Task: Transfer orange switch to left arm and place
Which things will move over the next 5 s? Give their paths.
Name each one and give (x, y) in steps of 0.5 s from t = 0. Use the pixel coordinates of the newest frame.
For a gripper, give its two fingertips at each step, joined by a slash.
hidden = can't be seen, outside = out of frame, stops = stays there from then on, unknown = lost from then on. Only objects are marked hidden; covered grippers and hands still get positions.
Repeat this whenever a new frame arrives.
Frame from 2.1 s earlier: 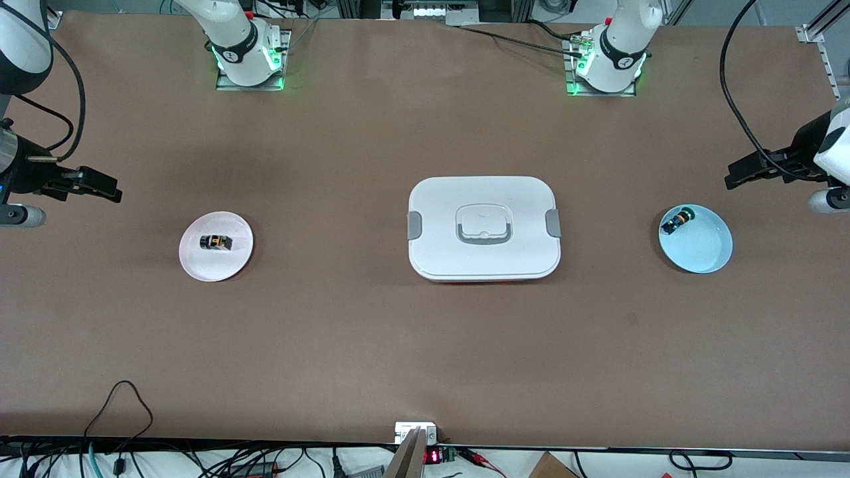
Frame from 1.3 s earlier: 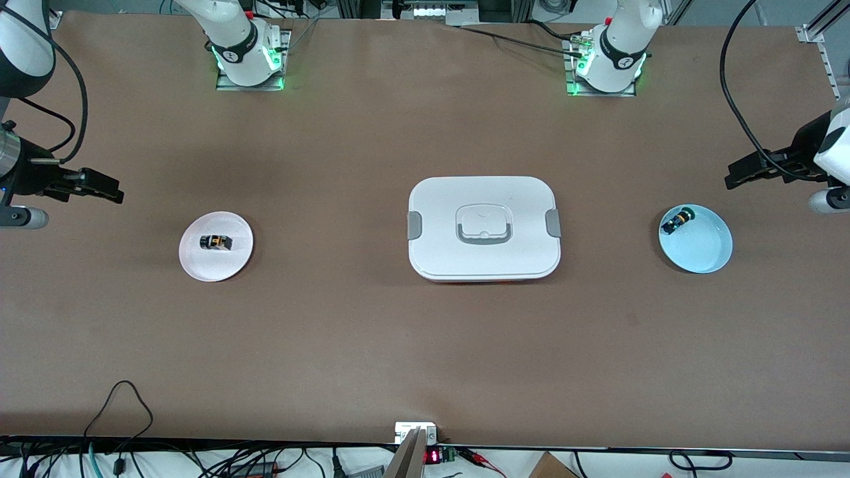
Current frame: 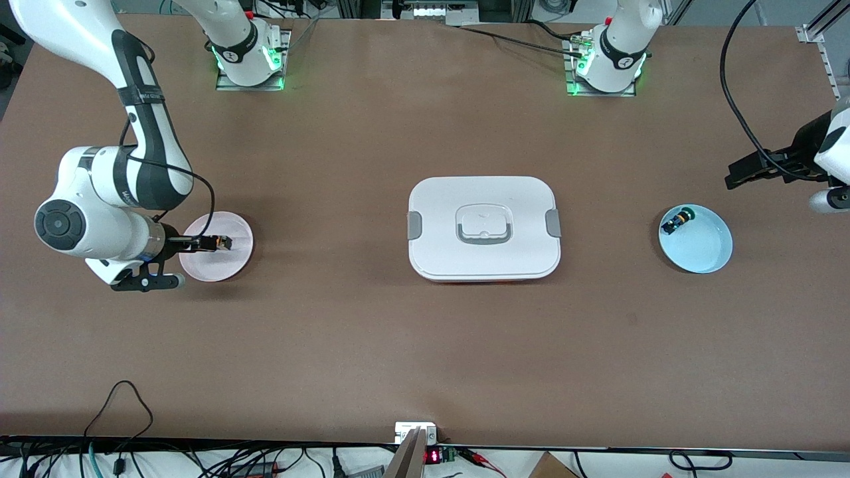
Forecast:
orange and black switch: (215, 242) (215, 242) (215, 242) (215, 242) (215, 242) (215, 242) (215, 240) (223, 234) (241, 222) (261, 211) (338, 201)
robot's left gripper: (728, 184)/(781, 179) (728, 184)/(780, 179) (728, 184)/(780, 179) (728, 184)/(780, 179) (728, 184)/(780, 179) (728, 184)/(780, 179) (728, 184)/(780, 179) (728, 184)/(780, 179) (720, 184)/(770, 180) (689, 180)/(720, 181) (630, 179)/(634, 181)
robot's right gripper: (172, 249)/(210, 248) (178, 247)/(214, 247) (188, 243)/(223, 243) (192, 244)/(226, 243) (195, 244)/(229, 243) (199, 244)/(229, 243) (206, 247)/(232, 242) (194, 247)/(221, 237) (194, 254)/(221, 232) (256, 231)/(274, 194) (345, 206)/(356, 163)

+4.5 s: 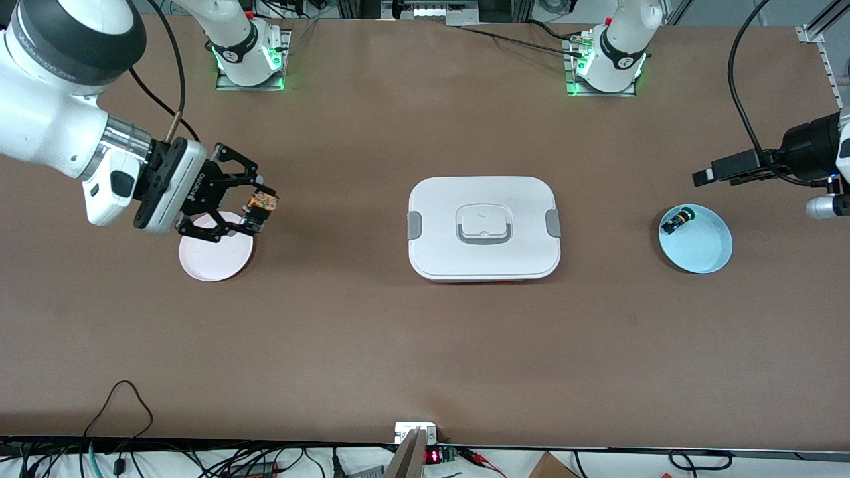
orange and black switch: (258, 211) (335, 201) (412, 191) (459, 183) (469, 181) (470, 181) (477, 182) (540, 196) (602, 210) (664, 223) (704, 233)
robot's left gripper: (691, 180)/(723, 181) (632, 179)/(637, 181) (571, 187)/(560, 185) (474, 183)/(469, 180) (469, 182)/(464, 179) (462, 182)/(459, 181) (468, 186)/(465, 185) (512, 205)/(513, 205) (574, 211)/(584, 211) (664, 223)/(679, 222) (702, 237)/(717, 236)
robot's right gripper: (254, 231)/(272, 195) (341, 207)/(352, 164) (418, 212)/(422, 168) (472, 201)/(473, 156) (472, 202)/(474, 157) (475, 201)/(476, 156) (472, 206)/(474, 147) (413, 254)/(422, 198) (339, 266)/(351, 223) (320, 244)/(336, 217) (289, 220)/(316, 209)

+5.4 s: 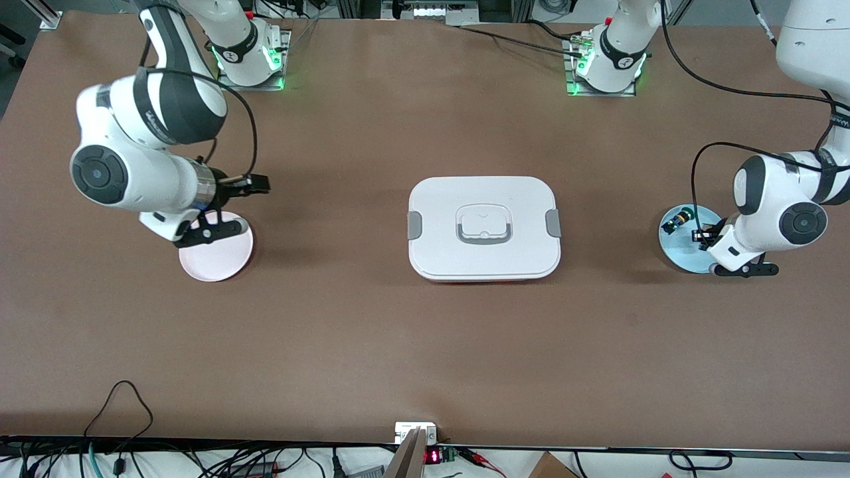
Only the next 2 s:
robot's left gripper: (698, 238)/(713, 238) (698, 240)/(712, 239) (700, 243)/(722, 243) (717, 252)/(760, 251) (728, 219)/(779, 217)
robot's right gripper: (225, 199)/(264, 190) (131, 201)/(180, 199) (72, 198)/(121, 206) (74, 203)/(124, 206) (67, 187)/(119, 190)

